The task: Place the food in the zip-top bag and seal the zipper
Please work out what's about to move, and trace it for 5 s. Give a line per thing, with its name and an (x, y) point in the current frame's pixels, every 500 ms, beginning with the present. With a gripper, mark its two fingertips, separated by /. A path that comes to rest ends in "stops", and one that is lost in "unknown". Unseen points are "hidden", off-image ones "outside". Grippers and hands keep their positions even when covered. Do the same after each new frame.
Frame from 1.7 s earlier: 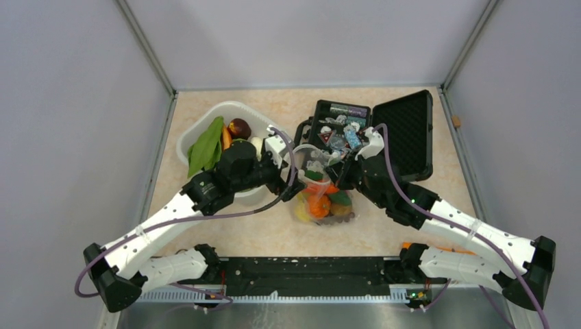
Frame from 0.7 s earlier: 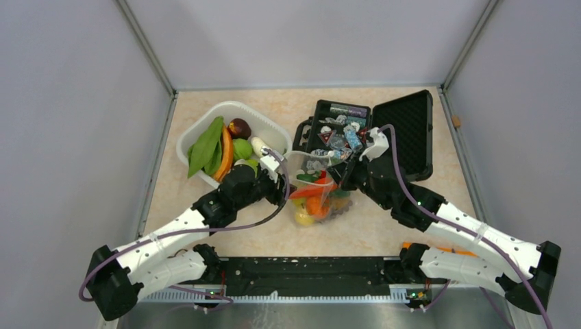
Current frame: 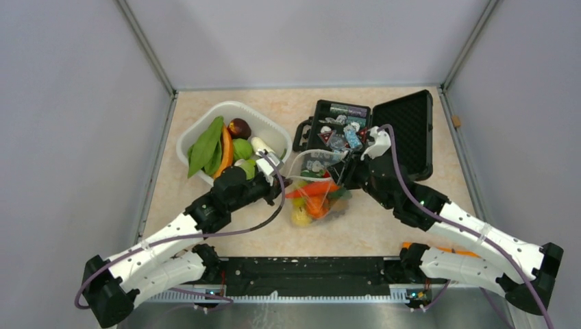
robot's left gripper: (292, 181)/(292, 181) (291, 185)/(291, 185) (289, 190)/(289, 190) (288, 190)/(288, 190) (290, 190)/(290, 190) (290, 191)/(290, 191) (290, 191)/(290, 191) (290, 191)/(290, 191) (290, 191)/(290, 191) (281, 187)/(281, 187) (269, 173)/(279, 190)
robot's right gripper: (329, 166)/(337, 166) (351, 162)/(363, 158) (363, 166)/(383, 159) (358, 165)/(370, 153) (350, 178)/(355, 159) (341, 185)/(344, 169) (339, 183)/(340, 164) (336, 180)/(336, 169) (335, 176)/(335, 171) (341, 167)/(341, 167) (340, 175)/(340, 175)

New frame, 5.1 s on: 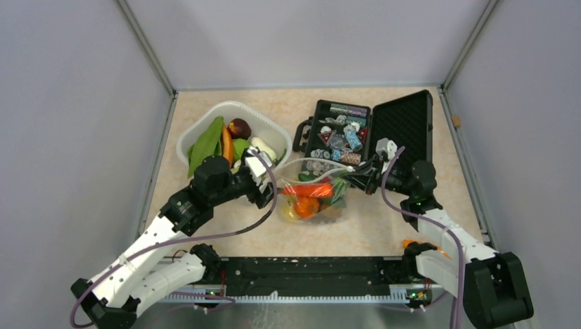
robot's left gripper: (269, 166)/(283, 188) (318, 146)/(323, 172) (348, 172)/(346, 188) (350, 171)/(350, 184) (349, 183)/(348, 185) (347, 183)/(347, 183) (342, 183)/(342, 183) (343, 182)/(343, 182) (342, 183)/(342, 183) (342, 182)/(342, 182) (334, 178)/(334, 178)
robot's right gripper: (340, 175)/(340, 175) (336, 183)/(336, 183) (337, 184)/(337, 184) (338, 186)/(338, 186) (339, 186)/(339, 186) (339, 185)/(339, 185) (339, 186)/(339, 186) (335, 186)/(336, 182) (335, 187)/(336, 181) (335, 183)/(335, 183) (336, 179)/(336, 179)

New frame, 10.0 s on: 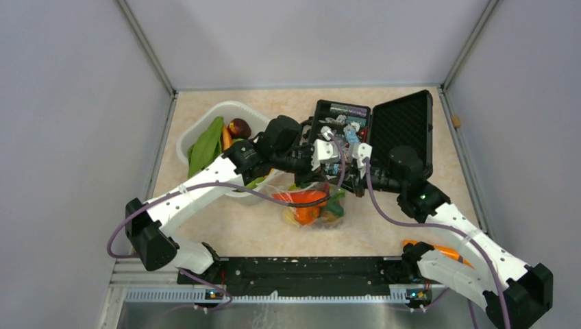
robot's left gripper: (327, 179)/(327, 179) (313, 176)/(314, 181) (317, 168)/(319, 183) (318, 175)/(318, 177) (318, 176)/(318, 177) (310, 176)/(310, 176) (306, 179)/(306, 179) (315, 181)/(315, 181) (317, 185)/(317, 185) (315, 184)/(315, 184) (309, 181)/(309, 181)
robot's right gripper: (329, 180)/(329, 180) (331, 179)/(331, 179) (331, 179)/(331, 179) (331, 179)/(331, 179) (331, 179)/(331, 179) (333, 178)/(333, 178) (330, 187)/(336, 171) (328, 183)/(332, 168) (324, 183)/(325, 177) (328, 175)/(328, 175) (330, 176)/(330, 176)

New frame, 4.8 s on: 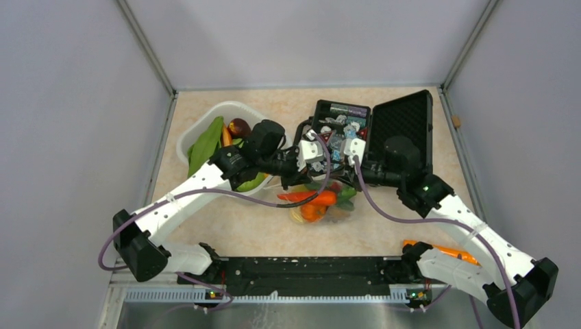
clear zip-top bag of toy food: (315, 199) (317, 200) (318, 200) (318, 200) (318, 199) (318, 199) (318, 198) (318, 196) (319, 194) (319, 192) (322, 188)
robot's left gripper: (313, 180)/(313, 180) (300, 181)/(300, 181) (292, 181)/(292, 181) (299, 178)/(299, 178) (299, 178)/(299, 178) (299, 177)/(299, 177) (298, 177)/(298, 177) (287, 175)/(287, 175) (275, 173)/(276, 175) (250, 149)/(271, 170) (234, 141)/(262, 154)
robot's right gripper: (329, 174)/(329, 174) (331, 176)/(331, 176) (329, 186)/(333, 170) (320, 183)/(322, 164) (307, 187)/(309, 168) (304, 179)/(305, 173) (306, 179)/(306, 179) (310, 178)/(310, 178) (310, 179)/(310, 179) (313, 175)/(313, 175) (316, 159)/(328, 145)

